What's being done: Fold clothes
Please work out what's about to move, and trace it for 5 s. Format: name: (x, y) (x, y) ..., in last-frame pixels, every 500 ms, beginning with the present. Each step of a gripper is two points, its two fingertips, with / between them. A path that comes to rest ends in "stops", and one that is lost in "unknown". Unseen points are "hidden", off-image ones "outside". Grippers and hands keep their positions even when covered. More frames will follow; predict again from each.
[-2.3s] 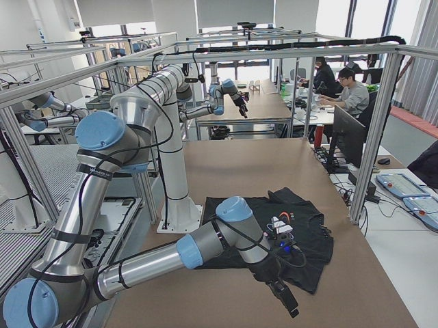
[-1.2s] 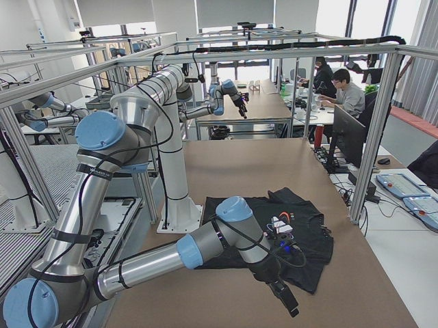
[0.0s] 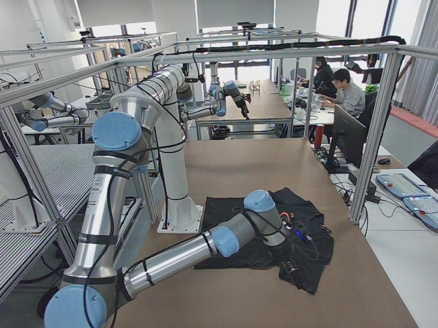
right gripper: (298, 288)/(302, 285) (315, 277)/(318, 273) (317, 284)/(318, 279) (319, 291)/(318, 284) (319, 294)/(317, 287) (316, 294)/(315, 289) (313, 291)/(312, 287) (311, 285)/(310, 282) (308, 280)/(308, 277) (303, 253)/(304, 250) (289, 234)/(290, 232)

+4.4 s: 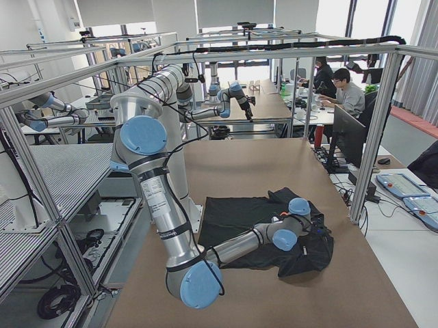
left gripper: (251, 122)/(253, 122) (251, 122)/(253, 122) (251, 122)/(253, 122) (251, 122)/(253, 122) (261, 134)/(263, 134) (273, 148)/(275, 147) (280, 156)/(282, 155) (283, 158)/(285, 157) (284, 165)/(286, 164) (286, 174)/(288, 171) (287, 182)/(289, 179)
right gripper: (305, 255)/(306, 253) (290, 236)/(292, 234) (291, 233)/(292, 231) (296, 234)/(297, 231) (293, 240)/(294, 236) (289, 247)/(291, 241) (282, 251)/(284, 245) (273, 252)/(276, 246) (270, 251)/(273, 245) (269, 249)/(271, 243) (267, 248)/(269, 242)

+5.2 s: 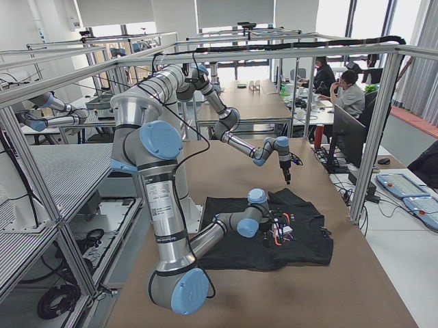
left gripper: (287, 184)/(289, 181) (286, 188)/(289, 184) (287, 189)/(289, 186) (288, 189)/(289, 187) (289, 189)/(290, 188) (289, 195)/(291, 193) (289, 199)/(291, 197) (289, 199)/(291, 197) (288, 200)/(290, 197) (286, 200)/(288, 196) (267, 196)/(269, 193)
right gripper: (266, 247)/(269, 241) (266, 248)/(269, 242) (266, 248)/(269, 242) (266, 248)/(269, 242) (266, 248)/(269, 242) (266, 248)/(269, 242) (266, 248)/(269, 242) (266, 248)/(269, 242) (266, 248)/(269, 241) (264, 248)/(267, 242) (245, 252)/(248, 246)

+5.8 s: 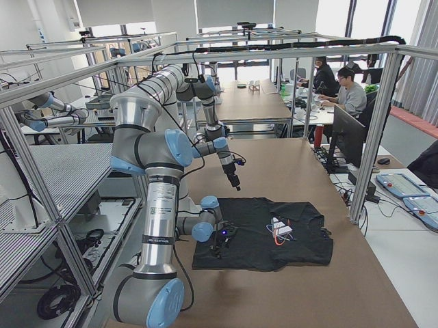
left gripper: (238, 191)/(240, 188) (238, 190)/(239, 188) (238, 190)/(239, 187) (238, 190)/(239, 187) (237, 190)/(239, 188) (233, 192)/(234, 189) (223, 194)/(225, 191) (213, 197)/(215, 194) (207, 198)/(208, 196) stops
right gripper: (218, 259)/(221, 253) (209, 262)/(212, 256) (200, 265)/(203, 259) (191, 268)/(195, 263) (191, 264)/(194, 260) (192, 259)/(194, 257) (192, 257)/(194, 255) (193, 254)/(195, 252) stops

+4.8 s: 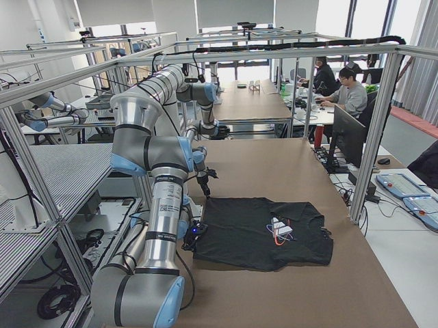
black printed T-shirt: (264, 233) (264, 233) (264, 233) (266, 232) (269, 232) (274, 231) (280, 232) (286, 232) (290, 234) (294, 236) (296, 236)
left gripper: (207, 199)/(209, 196) (207, 199)/(208, 197) (207, 198)/(208, 197) (216, 192)/(217, 190) (231, 182)/(232, 181) (246, 175)/(248, 173) (262, 176)/(264, 175) (278, 178)/(280, 177) (289, 181)/(291, 180) (300, 185)/(301, 183) (303, 187)/(305, 183)
right gripper: (193, 253)/(195, 251) (193, 253)/(195, 251) (193, 253)/(195, 251) (202, 248)/(204, 246) (217, 240)/(219, 238) (234, 235)/(236, 234) (259, 242)/(261, 241) (284, 249)/(286, 247) (302, 252)/(304, 249) (319, 254)/(321, 250) (308, 257)/(310, 252)

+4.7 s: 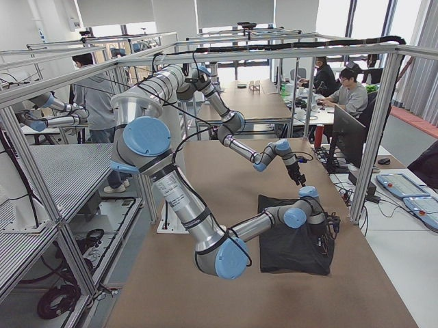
black printed T-shirt: (296, 236) (296, 236) (296, 236) (296, 236) (296, 236) (291, 237) (270, 241) (249, 244) (245, 244) (241, 244) (238, 245)
left gripper: (303, 187)/(305, 184) (304, 187)/(305, 183) (304, 188)/(306, 182) (303, 189)/(305, 183) (302, 190)/(305, 185) (301, 191)/(303, 186) (300, 191)/(302, 185) (297, 191)/(299, 185) (283, 194)/(285, 188) (269, 196)/(271, 190) (260, 198)/(262, 192)
right gripper: (324, 255)/(326, 251) (299, 259)/(302, 253) (278, 265)/(280, 259) (268, 269)/(271, 263) (264, 270)/(267, 266) (256, 269)/(258, 266) (230, 258)/(232, 255) (206, 246)/(208, 244) (217, 239)/(220, 236) (228, 231)/(232, 228) (235, 226)/(239, 223)

